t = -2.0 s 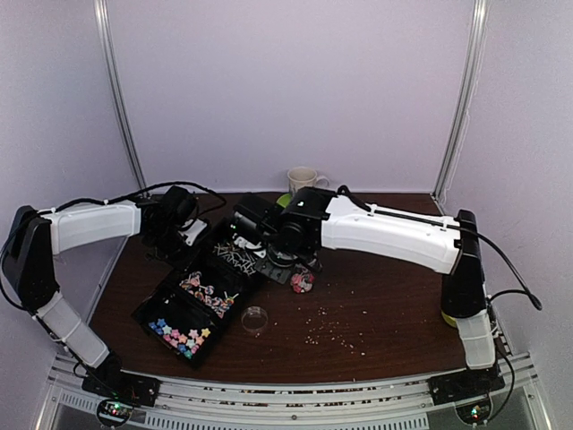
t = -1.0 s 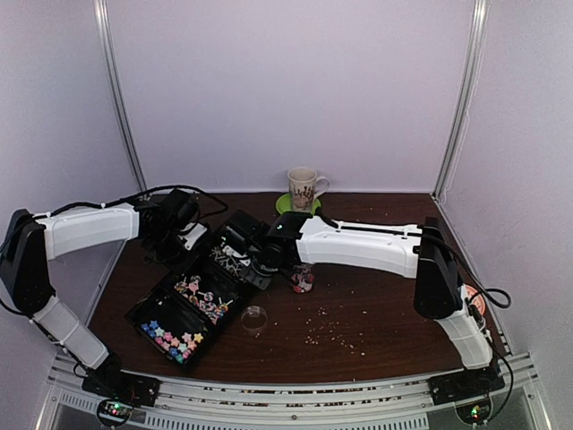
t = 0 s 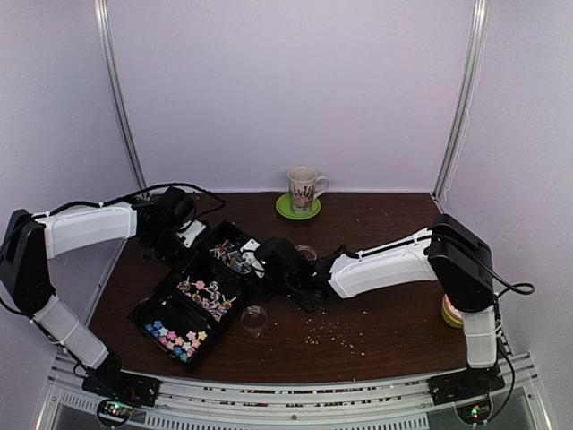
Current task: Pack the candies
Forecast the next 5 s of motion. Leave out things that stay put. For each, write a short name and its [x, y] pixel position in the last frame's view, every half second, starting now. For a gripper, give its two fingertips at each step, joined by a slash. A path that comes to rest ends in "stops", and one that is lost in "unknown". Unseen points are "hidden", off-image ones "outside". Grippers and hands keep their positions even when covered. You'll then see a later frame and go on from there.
metal scoop: [236, 261] [238, 259] [253, 236] [276, 223] [313, 232] [326, 245] [327, 252] [326, 258] [323, 255] [309, 236] [277, 239]
robot's right gripper: [253, 273]/[255, 272] [253, 268]/[254, 267] [265, 241]/[267, 240] [291, 233]/[293, 232] [332, 237]/[334, 235] [345, 251]/[347, 249] [341, 257]/[343, 255] [342, 258]/[344, 256] [340, 253]/[341, 251] [325, 238]/[327, 236] [292, 238]/[294, 236]

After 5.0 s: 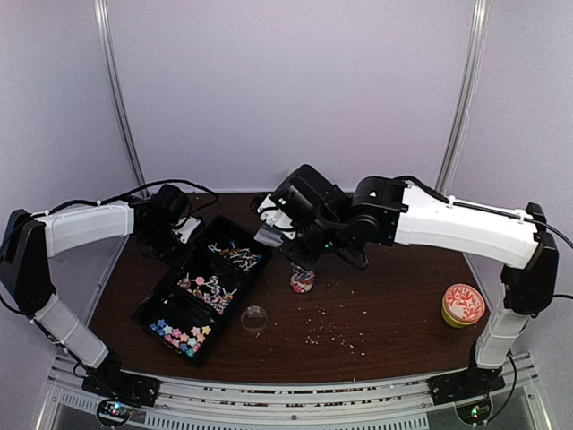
metal scoop: [273, 239] [254, 252] [243, 256] [237, 258] [234, 258] [231, 257] [230, 257] [236, 251] [243, 239] [261, 227] [288, 227]
robot's right gripper: [291, 239]/[292, 237] [276, 252]/[278, 250] [269, 259]/[270, 257] [265, 259]/[267, 258] [254, 260]/[256, 259] [242, 261]/[243, 259] [247, 266]/[248, 264] [253, 254]/[255, 253] [264, 248]/[265, 246] [273, 241]/[275, 240] [312, 230]/[314, 228]

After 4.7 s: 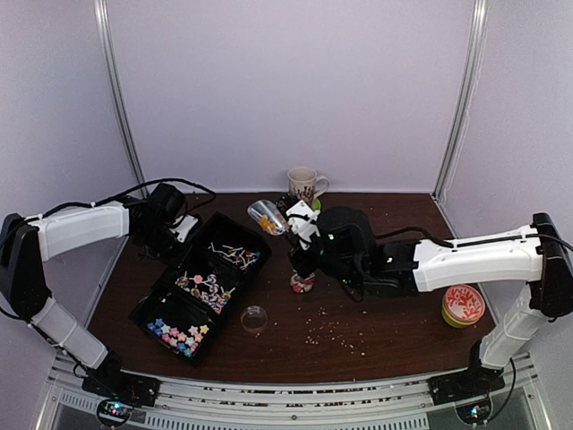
metal scoop: [272, 222] [297, 230] [322, 237] [329, 245] [325, 255] [324, 259] [323, 256] [311, 245] [291, 228] [270, 230] [264, 223]
robot's right gripper: [288, 234]/[290, 233] [330, 230]/[332, 229] [349, 241]/[351, 240] [343, 254]/[344, 252] [341, 261]/[342, 259] [341, 261]/[342, 259] [340, 257]/[341, 255] [337, 250]/[338, 248] [320, 237]/[321, 235] [274, 238]/[275, 236] [284, 227]/[286, 225]

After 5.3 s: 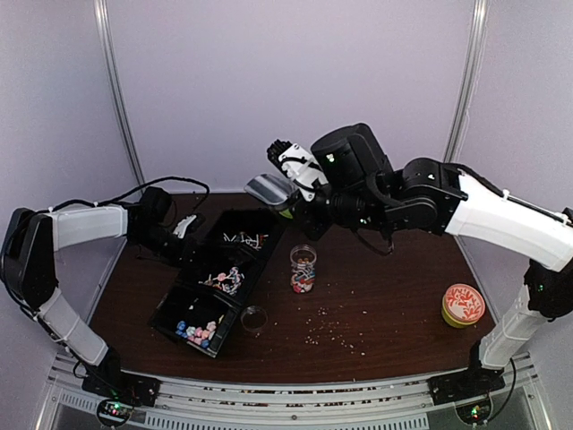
black three-compartment candy tray: [218, 278] [210, 284] [205, 290] [202, 295] [201, 297] [200, 296] [202, 289] [202, 288] [201, 284] [198, 283] [194, 280]
metal scoop: [276, 193] [255, 230] [245, 257] [243, 265] [233, 267] [232, 262] [241, 247] [254, 227] [272, 213] [283, 216] [300, 216]
robot's left gripper: [206, 266]/[208, 265] [197, 269]/[199, 269] [193, 271]/[196, 272] [195, 273]/[198, 275] [192, 275]/[194, 276] [190, 274]/[192, 275] [190, 268]/[193, 269] [188, 267]/[191, 268] [185, 264]/[188, 265] [182, 263]/[185, 264] [176, 261]/[179, 261]
robot's right gripper: [290, 201]/[292, 199] [274, 229]/[276, 227] [275, 262]/[276, 260] [270, 267]/[271, 265] [251, 266]/[252, 265] [248, 269]/[249, 268] [256, 254]/[257, 253] [271, 237]/[273, 235] [286, 227]/[288, 225] [296, 229]/[298, 227] [313, 227]/[315, 225]

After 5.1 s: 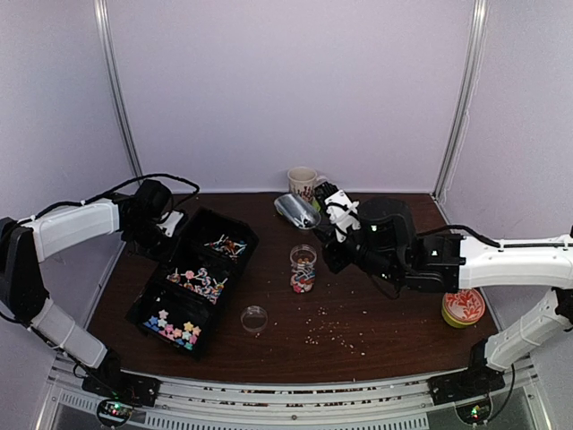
black three-compartment candy tray: [193, 279] [193, 280] [193, 281] [193, 281] [193, 281] [193, 281] [193, 280] [192, 279] [198, 266] [206, 260] [214, 254]
metal scoop: [302, 216] [321, 235] [326, 248] [324, 258] [325, 260] [324, 257] [334, 248] [344, 238] [358, 238] stops
robot's left gripper: [176, 261]/[179, 261] [176, 261]/[179, 262] [176, 261]/[179, 262] [176, 262]/[179, 263] [176, 262]/[179, 263] [176, 262]/[179, 263] [176, 262]/[179, 263] [177, 260]/[179, 261] [187, 236]/[190, 238] [203, 230]/[205, 232] [207, 230]/[209, 233]
robot's right gripper: [317, 229]/[319, 227] [338, 250]/[340, 248] [342, 254]/[344, 252] [339, 262]/[341, 260] [342, 261]/[343, 259] [340, 258]/[341, 256] [336, 253]/[338, 251] [359, 244]/[361, 242] [371, 244]/[373, 243] [378, 248]/[380, 247] [369, 254]/[371, 253]

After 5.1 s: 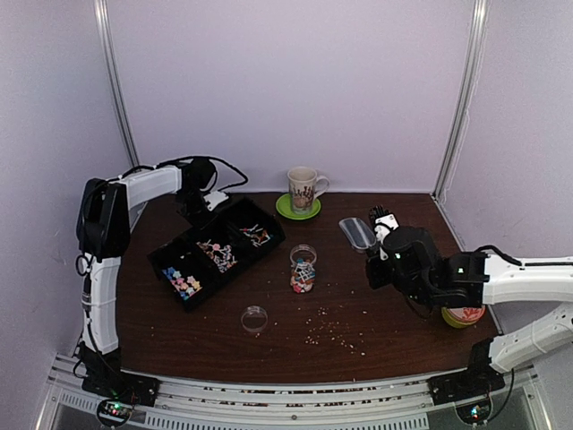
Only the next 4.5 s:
metal scoop: [361, 238] [356, 238] [352, 238] [350, 240] [349, 244] [352, 248] stops
robot's left gripper: [207, 231]/[209, 233] [204, 233]/[210, 239] [193, 221]/[211, 237] [178, 189]/[206, 203] [169, 206]/[200, 220] [170, 216]/[200, 230] [171, 218]/[201, 232] [187, 217]/[218, 234] [222, 258]/[247, 287] [248, 300]/[258, 328]
robot's right gripper: [369, 250]/[371, 250] [365, 238]/[367, 238] [355, 238]/[357, 238] [352, 244]/[354, 244] [352, 246]/[354, 246] [351, 254]/[355, 254] [347, 251]/[364, 249] [348, 247]/[376, 238] [362, 253]/[396, 241] [371, 255]/[405, 243]

